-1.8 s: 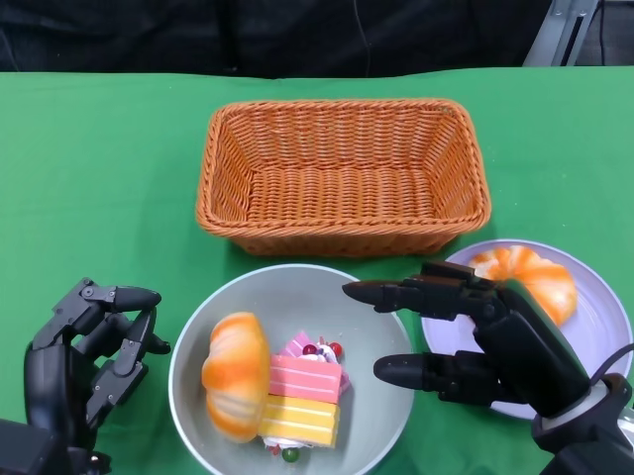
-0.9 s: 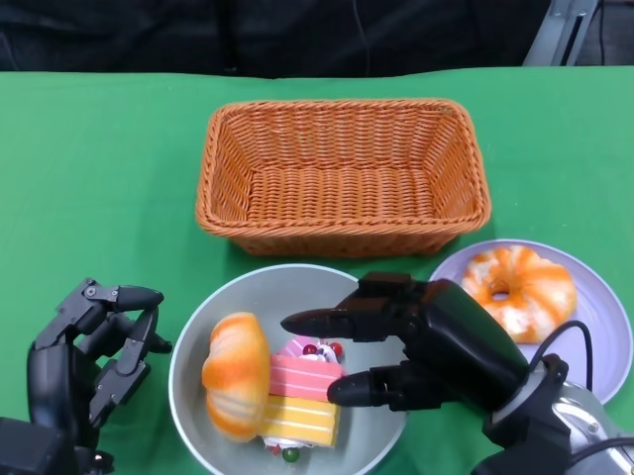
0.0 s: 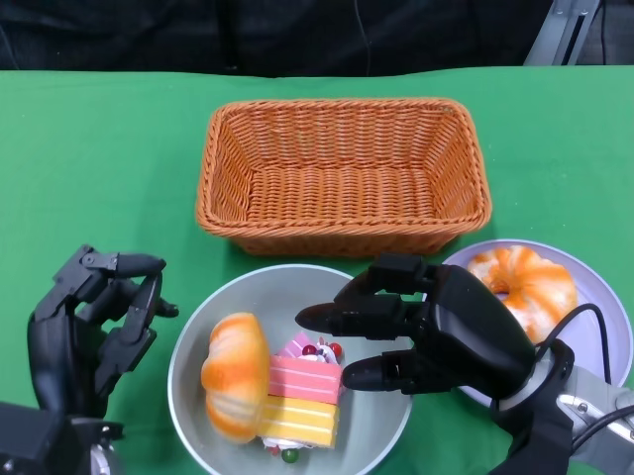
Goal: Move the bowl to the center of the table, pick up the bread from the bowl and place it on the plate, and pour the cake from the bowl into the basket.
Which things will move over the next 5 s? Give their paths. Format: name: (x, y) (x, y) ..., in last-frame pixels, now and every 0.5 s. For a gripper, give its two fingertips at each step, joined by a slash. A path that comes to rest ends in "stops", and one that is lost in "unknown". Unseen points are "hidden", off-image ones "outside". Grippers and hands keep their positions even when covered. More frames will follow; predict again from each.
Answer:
left black robot gripper: (160, 273)/(165, 263) (154, 260)/(160, 250) (149, 256)/(154, 246) (144, 256)/(148, 247) (147, 257)/(150, 248) (150, 260)/(153, 252) (152, 266)/(155, 259) (152, 257)/(155, 249) stops
right black robot gripper: (343, 377)/(296, 318) (330, 373)/(279, 320) (313, 386)/(256, 334) (289, 402)/(225, 352) (268, 418)/(197, 373) (263, 416)/(191, 377) (267, 412)/(191, 378) (267, 421)/(191, 389) (269, 419)/(192, 388) (255, 415)/(176, 386) (254, 413)/(181, 386)

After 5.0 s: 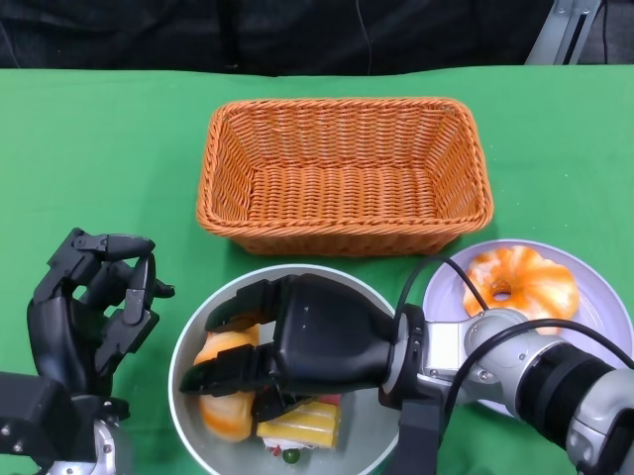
golden ring bread: (227, 377) (233, 376) (238, 371) (229, 340) (229, 342) (228, 342) (229, 340) (244, 337) (260, 313) (276, 277) (309, 235)
grey bowl: (291, 375) (289, 376) (289, 376) (305, 368) (302, 355) (300, 347) stops
yellow cake slice: (298, 425) (306, 432) (314, 435) (327, 414) (328, 399) (329, 391) stops
salmon pink cake slice: (305, 377) (311, 385) (318, 389) (326, 369) (318, 356) (314, 349) stops
left black robot gripper: (152, 254)/(155, 244) (149, 251)/(153, 242) (142, 248)/(146, 239) (105, 247)/(101, 235) (125, 247)/(128, 235) (146, 245)/(151, 234) (160, 253)/(163, 244) (148, 297)/(153, 288) (147, 296)/(153, 287) (146, 293)/(152, 284) (146, 300)/(152, 292)
right black robot gripper: (254, 413)/(181, 386) (249, 412)/(188, 384) (243, 407)/(193, 378) (227, 372)/(188, 342) (229, 375)/(189, 346) (230, 373)/(191, 345) (234, 368)/(197, 339) (255, 366)/(217, 332) (269, 344)/(235, 308) (285, 310)/(256, 268) (318, 270)/(295, 221)

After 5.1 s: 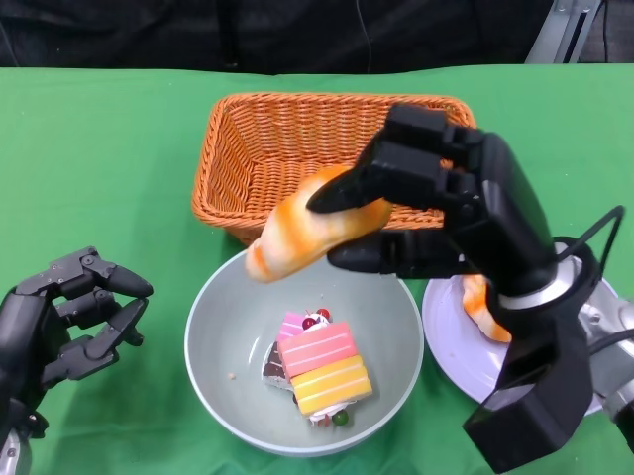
golden ring bread: (319, 223) (381, 199) (434, 192) (472, 212) (510, 232) (525, 257) (524, 286) (523, 316) (522, 330) (520, 335) (518, 340)
right black robot gripper: (328, 256)/(307, 206) (398, 220)/(389, 169) (457, 200)/(456, 151) (500, 203)/(499, 159) (543, 207)/(542, 167) (556, 224)/(556, 189) (549, 252)/(551, 220) (543, 279)/(545, 251) (539, 294)/(540, 265) (539, 300)/(536, 269) (538, 306)/(532, 272)

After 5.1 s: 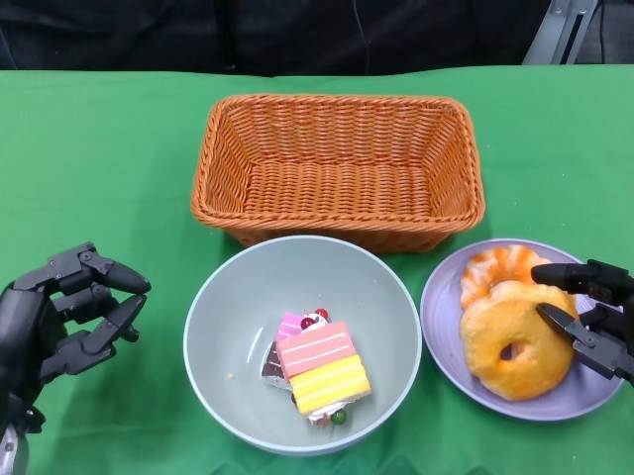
golden ring bread: (518, 340) (516, 338) (514, 331) (498, 325) stops
purple plate: (527, 330) (522, 325) (518, 315) stops
orange-striped ring bread: (519, 294) (514, 289) (508, 279) stops
left black robot gripper: (145, 296)/(151, 287) (145, 296)/(151, 287) (146, 296)/(151, 288) (146, 296)/(151, 288) (145, 298)/(150, 290) (142, 304)/(147, 295) (139, 309)/(145, 301) (136, 312)/(141, 305) (133, 316)/(139, 309) (132, 316)/(141, 304) (149, 333)/(153, 261)
right black robot gripper: (538, 307)/(531, 273) (536, 307)/(531, 268) (540, 307)/(541, 257) (541, 300)/(545, 245) (551, 263)/(557, 215) (563, 269)/(562, 239) (574, 276)/(567, 263) (574, 280)/(568, 273) (564, 297)/(559, 292) (562, 300)/(557, 295) (558, 292)/(554, 287)

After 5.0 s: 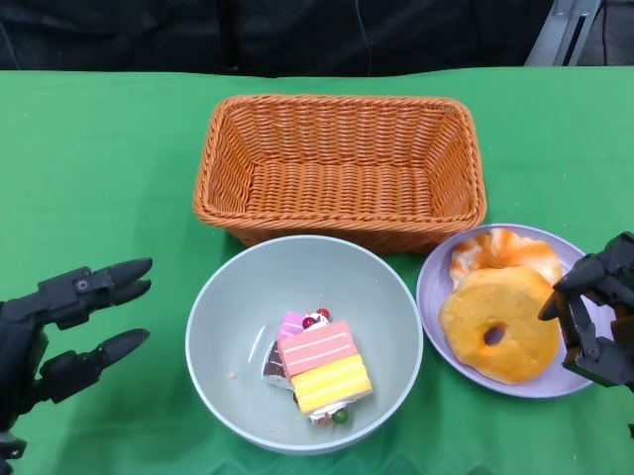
left black robot gripper: (149, 333)/(153, 261) (165, 357)/(170, 262) (160, 364)/(177, 271) (169, 380)/(201, 299) (177, 391)/(214, 321) (179, 402)/(225, 343) (183, 409)/(236, 360) (181, 417)/(240, 373) (186, 423)/(249, 382) (198, 425)/(263, 387) (213, 428)/(280, 392)
right black robot gripper: (558, 292)/(554, 287) (559, 288)/(556, 283) (558, 286)/(554, 281) (554, 284)/(551, 279) (552, 283)/(549, 278) (547, 284)/(543, 279) (542, 285)/(537, 280) (536, 289)/(531, 284) (532, 293)/(526, 288) (527, 296)/(522, 291) (527, 296)/(521, 291)

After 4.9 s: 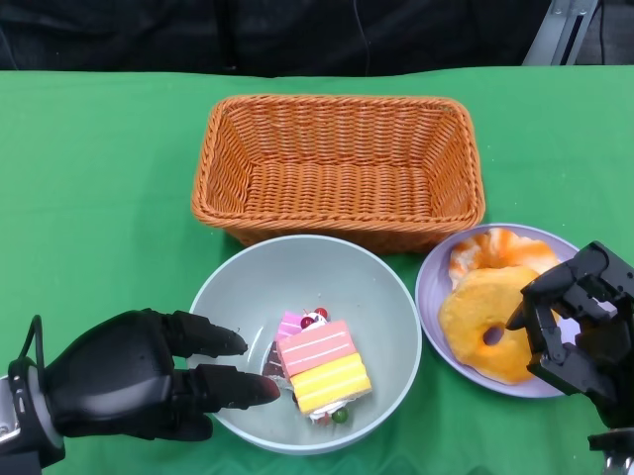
grey bowl: (303, 344) (303, 344) (304, 342) (303, 342) (300, 346) (303, 349) (300, 346) (293, 307) (270, 243) (260, 203) (258, 182)
yellow cake slice: (332, 388) (332, 386) (334, 384) (335, 383) (332, 388) (334, 390) (331, 385) (328, 344) (317, 275) (313, 234) (313, 212)
salmon pink cake slice: (316, 345) (316, 345) (317, 343) (316, 342) (314, 346) (316, 349) (313, 346) (305, 309) (287, 247) (279, 209) (277, 189)
bright pink cake slice: (299, 332) (299, 331) (299, 329) (298, 329) (296, 332) (298, 335) (293, 335) (283, 300) (265, 241) (257, 206) (256, 187)
chocolate cake slice: (284, 368) (284, 368) (285, 366) (285, 367) (284, 370) (285, 373) (282, 371) (277, 338) (264, 283) (258, 251) (258, 235)
left black robot gripper: (212, 427)/(279, 392) (222, 429)/(288, 391) (231, 433)/(296, 391) (238, 437)/(298, 400) (237, 444)/(289, 415) (239, 446)/(280, 423) (237, 443)/(274, 419) (240, 410)/(271, 390) (237, 359)/(259, 335) (235, 328)/(252, 298) (234, 312)/(249, 276)
right black robot gripper: (527, 296)/(521, 291) (525, 296)/(520, 291) (525, 296)/(520, 291) (525, 296)/(520, 291) (524, 295)/(519, 290) (523, 296)/(518, 291) (521, 296)/(515, 291) (517, 293)/(511, 288) (513, 287)/(508, 282) (505, 285)/(500, 280) (496, 285)/(491, 280)

